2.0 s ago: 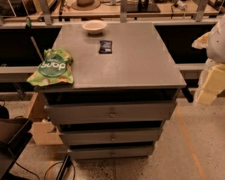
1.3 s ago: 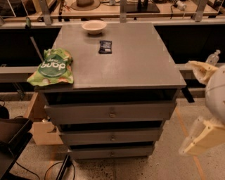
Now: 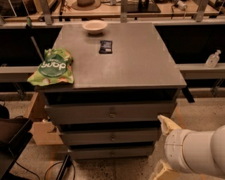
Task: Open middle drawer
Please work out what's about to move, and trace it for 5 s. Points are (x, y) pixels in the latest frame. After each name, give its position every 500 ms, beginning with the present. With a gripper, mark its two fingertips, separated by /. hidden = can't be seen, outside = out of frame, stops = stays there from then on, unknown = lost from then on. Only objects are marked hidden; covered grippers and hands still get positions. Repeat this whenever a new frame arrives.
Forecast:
robot gripper: (159, 116)/(151, 179) (150, 123)/(144, 179) (142, 130)/(137, 179) (137, 134)/(134, 179) (137, 133)/(134, 178) (136, 129)/(135, 173) (136, 123)/(137, 165) (137, 125)/(139, 165) (139, 127)/(142, 165) (138, 126)/(140, 162) (136, 125)/(138, 160)

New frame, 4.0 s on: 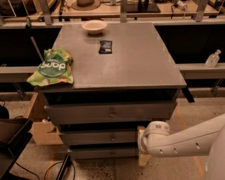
robot gripper: (139, 127)/(142, 165) (138, 126)/(140, 162) (136, 125)/(138, 160) (136, 127)/(137, 153) (136, 128)/(137, 148) (136, 128)/(137, 145) stops

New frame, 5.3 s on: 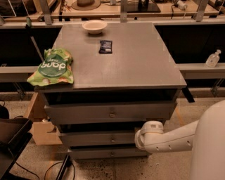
robot gripper: (136, 128)/(137, 145) (136, 127)/(137, 149) (137, 125)/(139, 161) (136, 124)/(137, 160) (134, 126)/(136, 161) (135, 128)/(137, 160) (136, 130)/(138, 154) (137, 132)/(138, 146) stops

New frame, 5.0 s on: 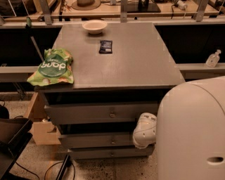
robot gripper: (137, 133)/(139, 147) (137, 133)/(139, 147) (137, 133)/(139, 147) (137, 132)/(138, 150) (137, 129)/(139, 159) (136, 127)/(138, 163) (133, 127)/(135, 161) (133, 127)/(134, 161) (132, 129)/(133, 156) (132, 133)/(132, 149) (133, 138)/(133, 143)

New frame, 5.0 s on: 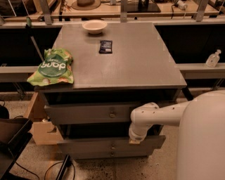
gray wooden drawer: (112, 139) (112, 140) (112, 140) (112, 142) (112, 143) (112, 144) stops
robot gripper: (133, 138)/(133, 143) (133, 139)/(133, 146) (133, 140)/(133, 147) (133, 142)/(133, 149) (133, 144)/(133, 150) (134, 147)/(135, 152) (138, 155)/(139, 160) (139, 153)/(140, 158) (140, 148)/(141, 153) (141, 144)/(142, 149) (142, 142)/(143, 147)

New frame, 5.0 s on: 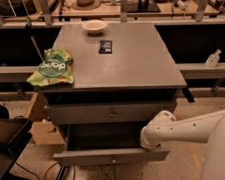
gray wooden drawer: (112, 145) (112, 145) (112, 145) (112, 146) (112, 147) (113, 149) (113, 152) (113, 153) (113, 157) (113, 159) (113, 161)
robot gripper: (142, 142)/(143, 147) (137, 141)/(138, 145) (133, 139)/(134, 143) (132, 143)/(133, 147) (131, 148)/(133, 152) (130, 152)/(132, 156) (130, 156)/(131, 160) (129, 161)/(131, 165) (129, 168)/(131, 172) (129, 172)/(131, 175) (129, 176)/(131, 178)

